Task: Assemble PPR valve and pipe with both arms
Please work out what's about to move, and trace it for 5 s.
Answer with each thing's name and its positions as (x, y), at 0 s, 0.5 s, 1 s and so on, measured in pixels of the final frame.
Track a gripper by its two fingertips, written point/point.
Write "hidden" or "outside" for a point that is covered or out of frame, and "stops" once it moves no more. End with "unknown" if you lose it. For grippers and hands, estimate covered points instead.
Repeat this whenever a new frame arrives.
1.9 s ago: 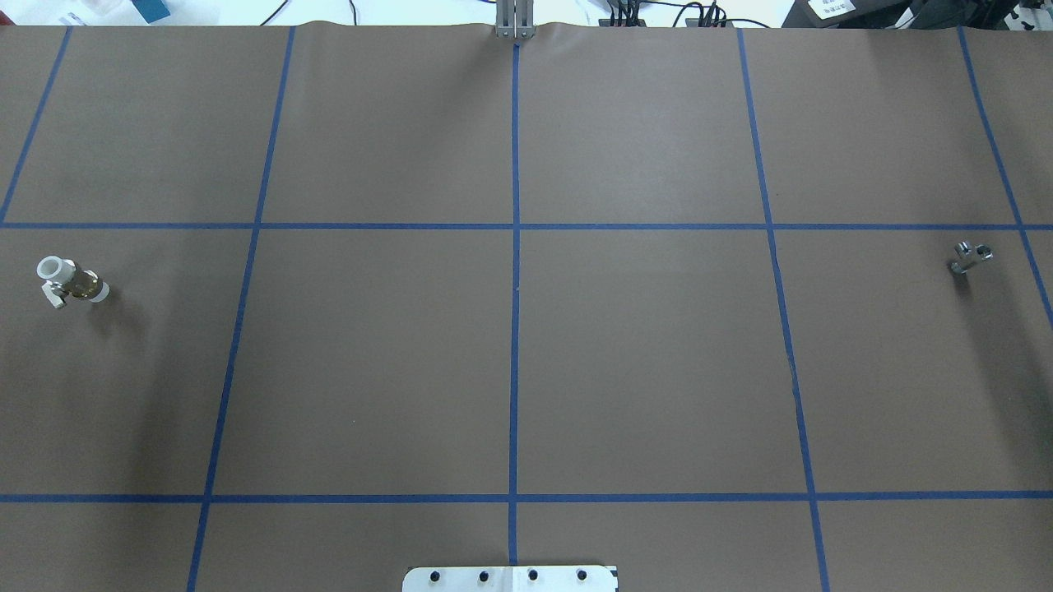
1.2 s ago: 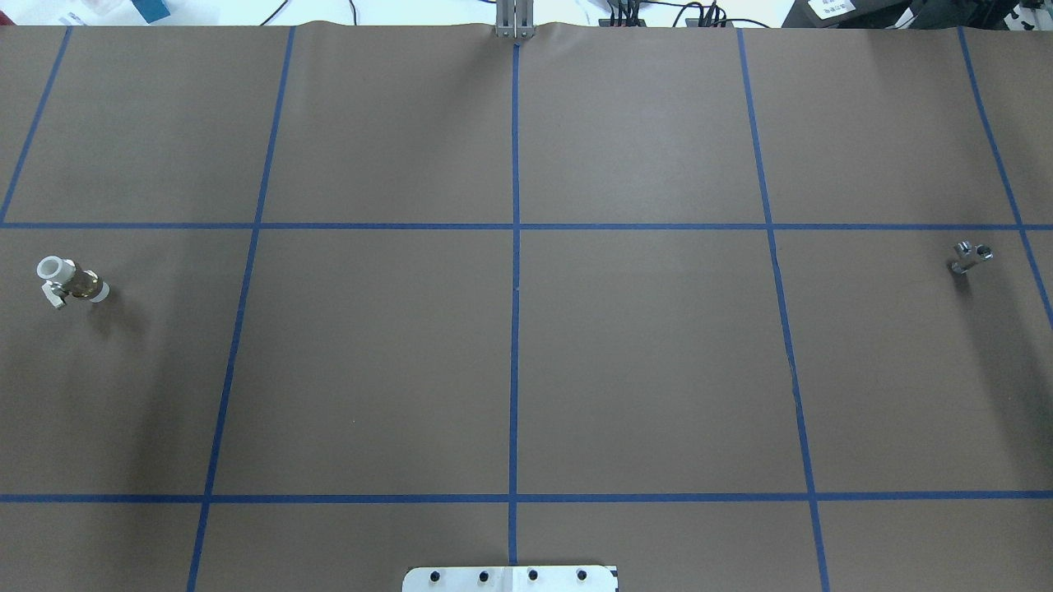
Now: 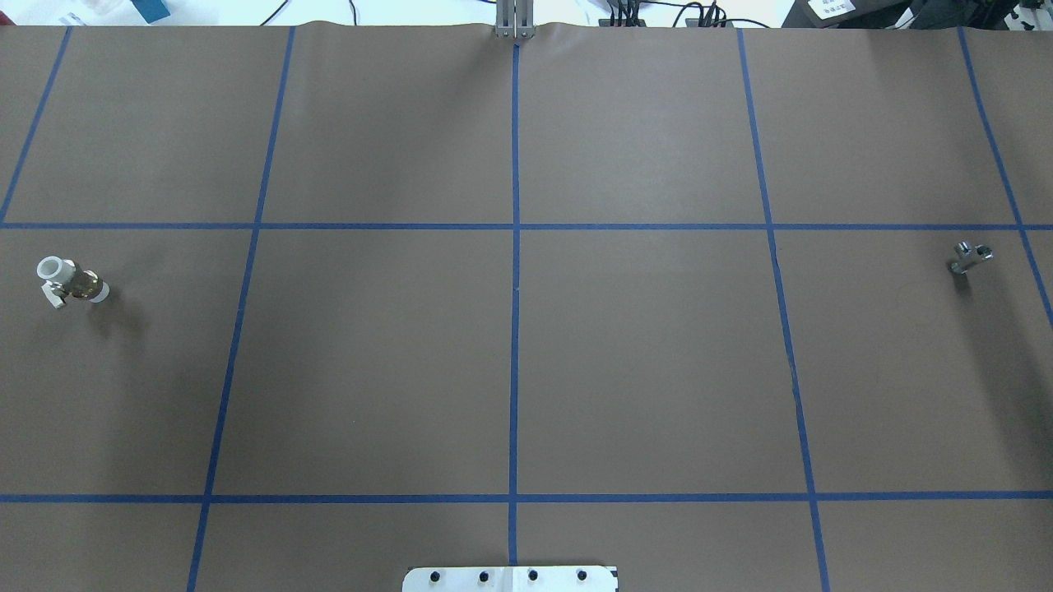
robot's left gripper: outside outside/(18, 224) outside/(44, 244) (2, 243)/(66, 250) (28, 263)/(90, 271) (32, 270)/(93, 278) (32, 272)/(93, 280) (36, 274)/(94, 282) (42, 276)/(91, 283) (56, 277)/(86, 282) (59, 273)/(88, 278)

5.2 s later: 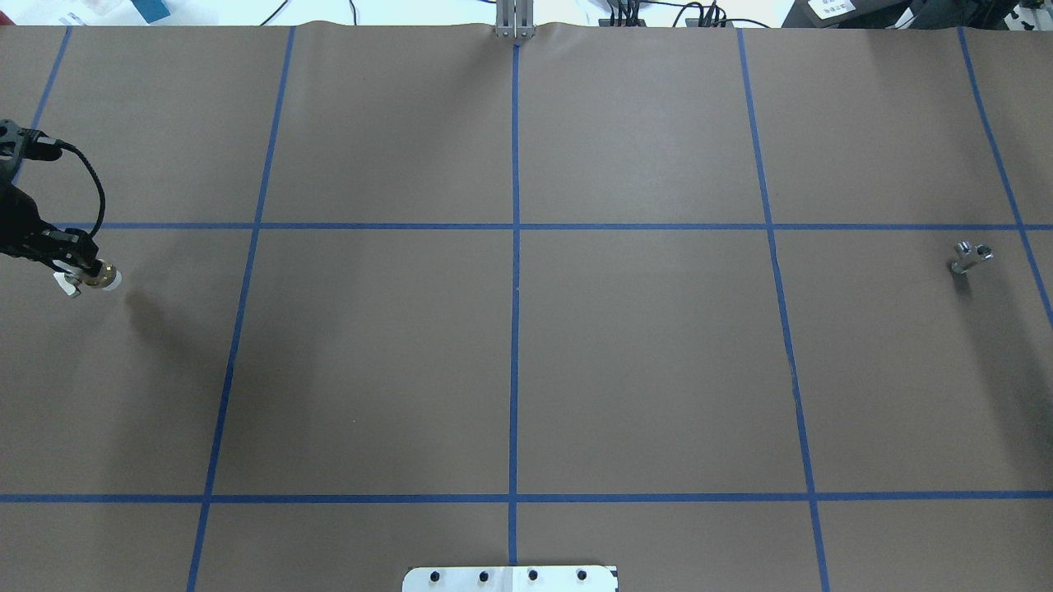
white and brass PPR valve: (84, 271) (226, 251) (367, 231) (482, 219) (501, 237) (508, 254) (508, 262) (510, 269) stops
robot's left gripper: (67, 264)/(97, 269) (169, 212)/(201, 213) (380, 209)/(412, 204) (470, 218)/(501, 213) (490, 237)/(519, 233) (495, 252)/(524, 249) (495, 257)/(524, 255) (493, 266)/(529, 263) (480, 260)/(541, 255) (449, 237)/(510, 230) (387, 229)/(449, 221)
robot's right gripper: outside outside outside outside outside outside outside outside outside outside (1012, 226)/outside

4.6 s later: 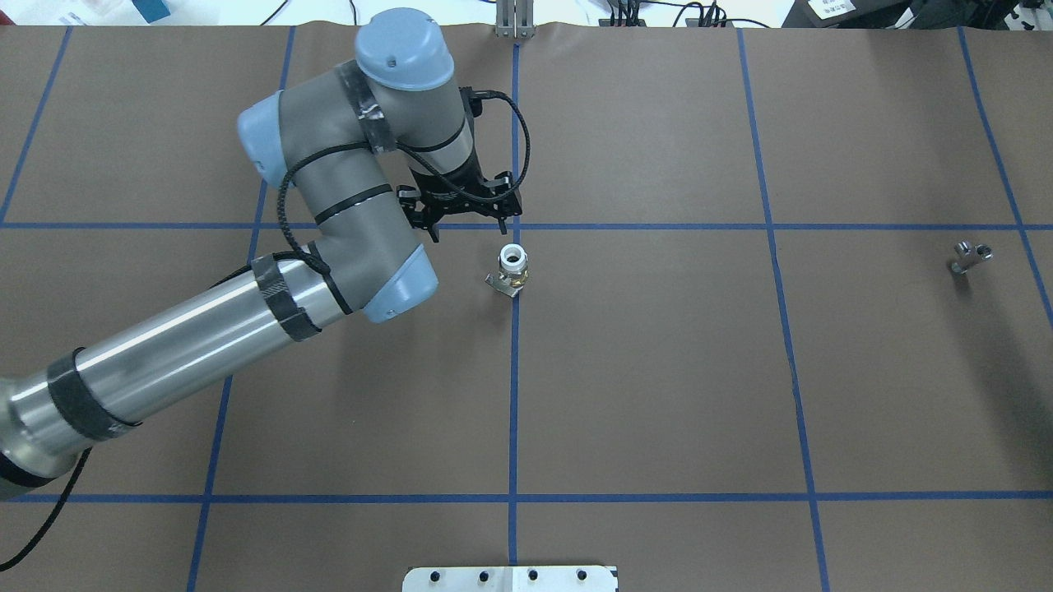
robot's left gripper: (440, 235)/(501, 228) (383, 229)/(444, 220) (369, 230)/(430, 221) stops
robot's right gripper: outside (1002, 228)/outside (972, 245)/(1023, 232) (940, 251)/(987, 235) (941, 260)/(984, 245) (950, 269)/(990, 256) (955, 272)/(988, 261) (955, 269)/(984, 259) (958, 264)/(985, 255) stops

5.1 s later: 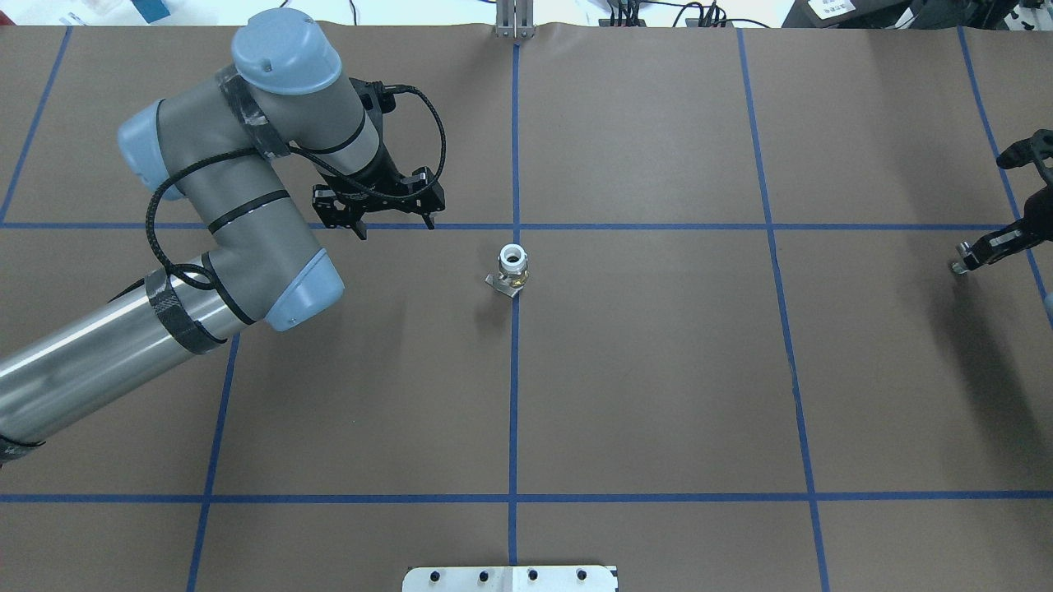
small chrome pipe fitting: (971, 257) (970, 222) (890, 152) (741, 142) (573, 186) (505, 212) (504, 219) hidden hidden hidden hidden
robot's left gripper: (367, 232)/(429, 223) (365, 232)/(426, 223) (301, 222)/(363, 220) (185, 195)/(247, 202) (135, 198)/(196, 203) (126, 204)/(186, 209) stops
robot's right gripper: (967, 265)/(984, 259) (979, 233)/(995, 229) (918, 142)/(937, 140) (733, 137)/(755, 138) (541, 201)/(564, 204) (496, 222)/(518, 224) (499, 230)/(521, 232) (500, 237)/(522, 239) (501, 241)/(522, 243) stops

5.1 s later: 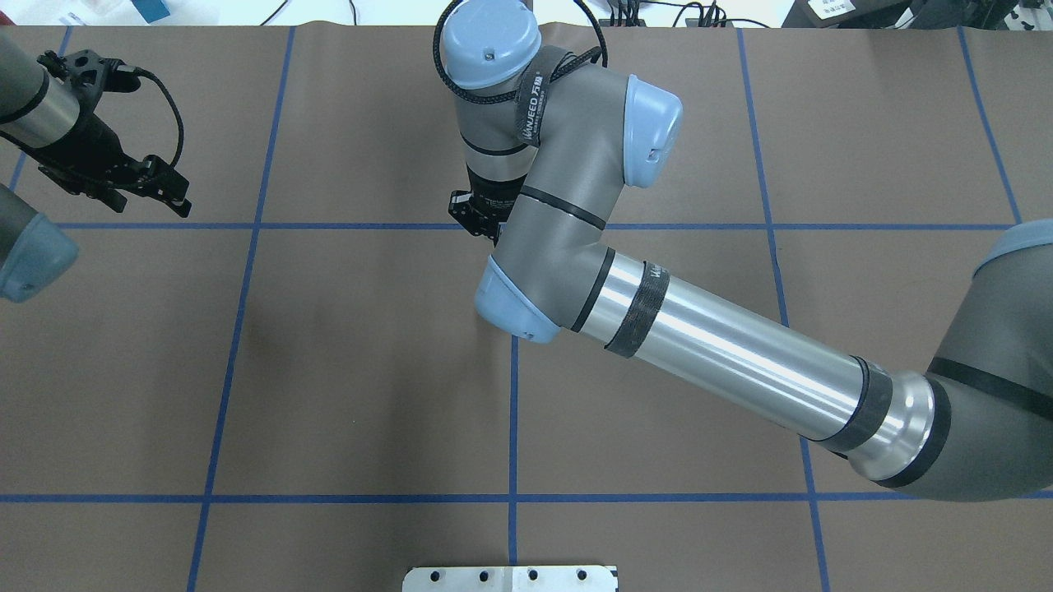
robot's left gripper: (125, 205)/(185, 210) (126, 206)/(186, 211) (126, 206)/(186, 211) (126, 205)/(186, 210) (125, 205)/(185, 210) (125, 206)/(185, 211) (126, 206)/(186, 211) (122, 200)/(182, 205) (25, 168)/(83, 184) outside outside
robot's right gripper: (501, 248)/(522, 249) (501, 249)/(522, 251) (502, 249)/(523, 251) (500, 249)/(521, 251) (499, 249)/(520, 251) (500, 250)/(524, 252) (494, 248)/(532, 252) (475, 222)/(542, 229) (649, 155)/(721, 153) (960, 160)/(1023, 144) outside

